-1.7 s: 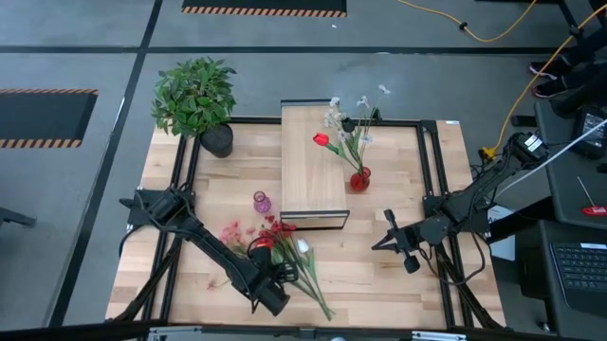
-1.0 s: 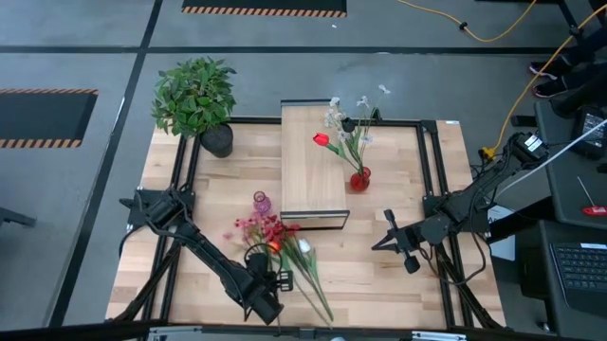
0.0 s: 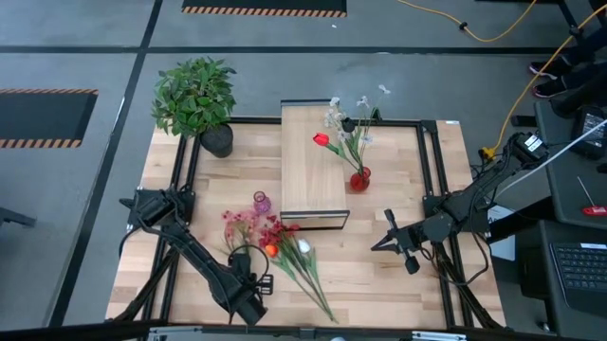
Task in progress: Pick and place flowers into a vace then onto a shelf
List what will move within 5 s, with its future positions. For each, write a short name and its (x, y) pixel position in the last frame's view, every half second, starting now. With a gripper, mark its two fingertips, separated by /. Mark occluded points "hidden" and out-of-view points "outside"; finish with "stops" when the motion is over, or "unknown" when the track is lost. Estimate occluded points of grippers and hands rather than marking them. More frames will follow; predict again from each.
pink blossom sprig: (241, 249) (239, 249) (239, 248) (240, 243) (242, 232) (246, 214) (256, 202) (259, 187) (267, 184) (259, 171) (256, 163)
robot's left gripper: (246, 279)/(248, 279) (244, 275)/(251, 276) (243, 269)/(252, 270) (243, 268)/(244, 268) (247, 264)/(247, 264) (243, 242)/(243, 242) (245, 232)/(246, 232) (241, 211)/(241, 212) (251, 210)/(251, 211) (261, 195)/(261, 195) (258, 185)/(258, 186)
robot's right gripper: (371, 250)/(371, 250) (371, 250)/(371, 250) (371, 250)/(371, 250) (371, 250)/(371, 250) (371, 250)/(371, 250) (368, 244)/(367, 243) (365, 237)/(365, 236) (361, 225)/(361, 225) (359, 218)/(359, 217) stops

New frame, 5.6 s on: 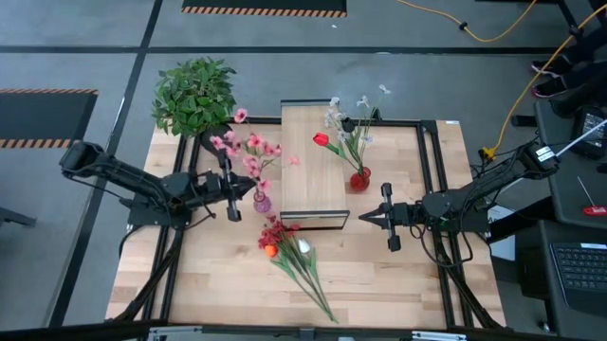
pink blossom sprig: (254, 154) (261, 156) (269, 159) (268, 159) (264, 158) (270, 160) (277, 163) stops
robot's left gripper: (260, 180)/(260, 180) (264, 182)/(264, 182) (271, 185)/(271, 185) (260, 184)/(260, 184) (263, 185)/(264, 186) (263, 181)/(264, 187) (261, 179)/(263, 188) (258, 186)/(260, 196) (252, 205)/(252, 212) (263, 227)/(263, 227) (280, 249)/(280, 249)

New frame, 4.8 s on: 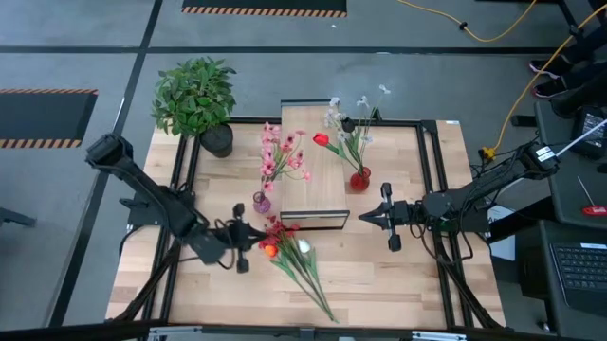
robot's left gripper: (271, 236)/(271, 236) (291, 264)/(291, 264) (303, 270)/(303, 270) (304, 263)/(304, 263) (304, 261)/(302, 267) (300, 267)/(297, 275) (293, 274)/(290, 281) (293, 272)/(290, 278) (287, 277)/(287, 278) (279, 275)/(279, 276) (287, 263)/(287, 263)

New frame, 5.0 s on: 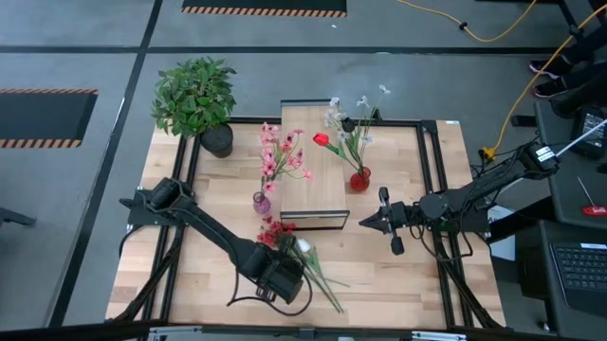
orange tulip: (293, 268) (297, 253) (300, 236) (300, 233) (301, 231) stops
robot's left gripper: (287, 263)/(287, 263) (289, 248)/(289, 248) (296, 229)/(296, 229) (299, 227)/(299, 227) (301, 223)/(301, 223) (301, 222)/(301, 222) (301, 222)/(301, 222) (302, 219)/(302, 219) (302, 221)/(302, 221) (302, 221)/(302, 222) (304, 235)/(301, 237)
robot's right gripper: (359, 224)/(359, 224) (360, 234)/(360, 233) (357, 230)/(357, 229) (350, 223)/(349, 222) (332, 227)/(331, 220) (315, 239)/(313, 231) (312, 240)/(311, 232) (313, 240)/(311, 232) (312, 237)/(311, 230) (313, 236)/(313, 235) (313, 236)/(313, 236)

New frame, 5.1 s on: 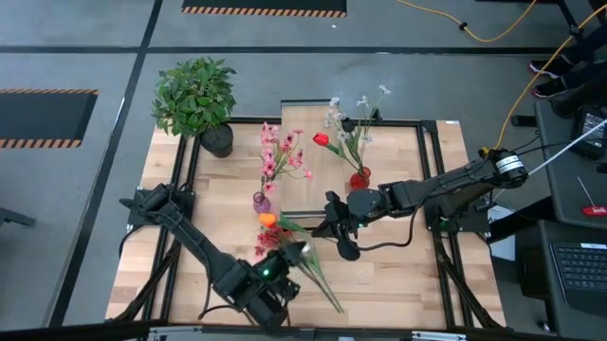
orange tulip: (298, 228) (296, 224) (304, 239) (313, 255) (322, 273) (331, 267) stops
robot's left gripper: (305, 241)/(302, 243) (297, 274)/(296, 278) (290, 274)/(290, 275) (305, 289)/(305, 289) (327, 290)/(327, 290) (326, 268)/(326, 268) (326, 263)/(327, 269) (329, 253)/(330, 268) (339, 250)/(340, 266) (335, 250)/(337, 266) (333, 254)/(335, 270)
robot's right gripper: (312, 236)/(312, 236) (310, 229)/(310, 229) (316, 235)/(316, 235) (323, 255)/(323, 255) (333, 269)/(333, 269) (339, 266)/(339, 266) stops

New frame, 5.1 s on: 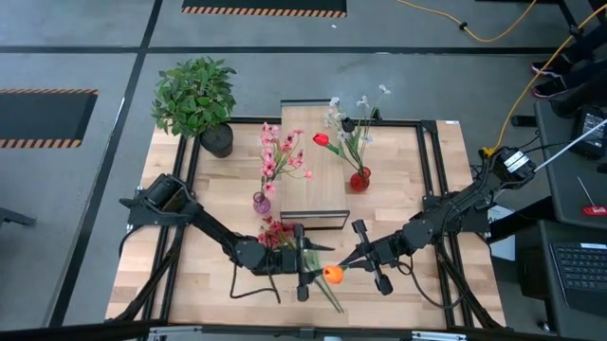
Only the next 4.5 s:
orange tulip: (331, 269) (331, 269) (330, 269) (333, 268) (330, 267) (304, 256) (272, 242) (251, 226) (250, 207) (251, 194)
robot's left gripper: (334, 252)/(336, 268) (340, 252)/(340, 268) (344, 259)/(344, 271) (344, 266)/(344, 266) (341, 260)/(341, 260) (317, 256)/(317, 257) (283, 234)/(283, 234) (258, 217)/(258, 217) (257, 201)/(257, 201) (254, 185)/(254, 185)
robot's right gripper: (339, 268)/(339, 268) (339, 268)/(339, 268) (339, 267)/(339, 267) (339, 267)/(339, 267) (341, 269)/(338, 260) (351, 264)/(347, 252) (343, 260)/(343, 260) (352, 249)/(352, 249) stops

